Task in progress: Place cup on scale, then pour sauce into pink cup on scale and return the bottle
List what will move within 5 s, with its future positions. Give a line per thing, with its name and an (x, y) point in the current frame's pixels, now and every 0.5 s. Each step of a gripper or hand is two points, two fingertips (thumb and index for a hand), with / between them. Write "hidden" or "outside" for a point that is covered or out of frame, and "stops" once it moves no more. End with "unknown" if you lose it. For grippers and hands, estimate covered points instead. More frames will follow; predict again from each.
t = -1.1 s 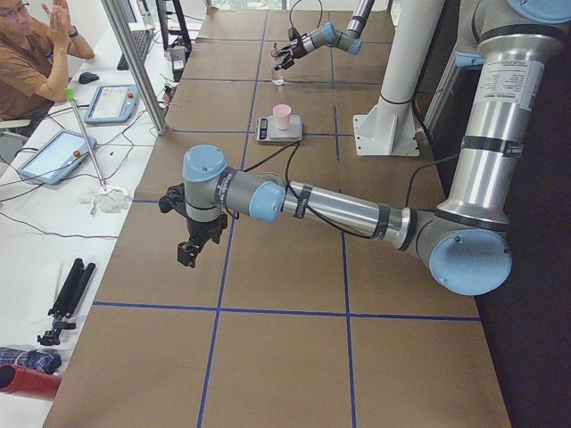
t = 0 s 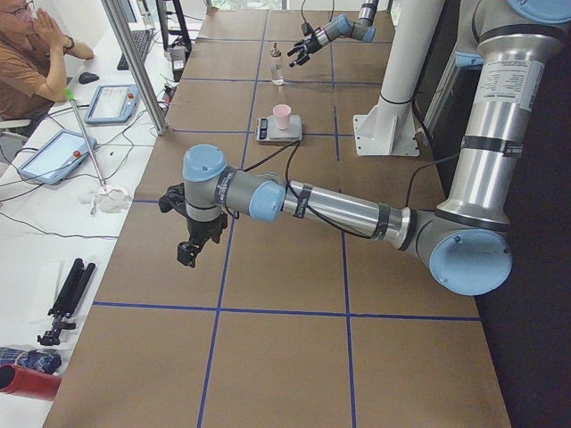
human hand on the left: (30, 20)/(39, 10) (34, 22)/(43, 11) (37, 25)/(48, 13) (39, 25)/(55, 19) (41, 26)/(60, 24) (37, 25)/(55, 21) stops
human hand on the right: (34, 18)/(41, 8) (38, 20)/(46, 10) (41, 22)/(51, 13) (42, 23)/(49, 17) (42, 23)/(48, 20) (39, 22)/(45, 19) stops
robot's left gripper: (192, 265)/(215, 243) (192, 264)/(215, 243) (192, 263)/(215, 242) (192, 263)/(215, 241) (192, 261)/(215, 240) (191, 259)/(214, 238) (197, 265)/(219, 242) (206, 278)/(226, 252) (215, 303)/(234, 274) (226, 314)/(243, 284) (229, 318)/(246, 288)
robot's right gripper: (290, 65)/(287, 55) (296, 56)/(293, 46) (299, 48)/(296, 38) (294, 40)/(291, 31) (285, 25)/(282, 17) (276, 1)/outside outside outside outside (291, 4)/outside (291, 8)/(290, 1)

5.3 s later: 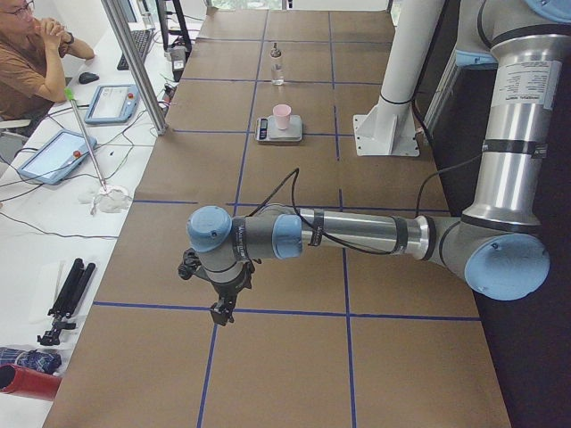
robot's left gripper: (235, 324)/(252, 293) (238, 326)/(255, 295) (235, 324)/(248, 292) (227, 318)/(240, 286) (226, 316)/(237, 283) stops

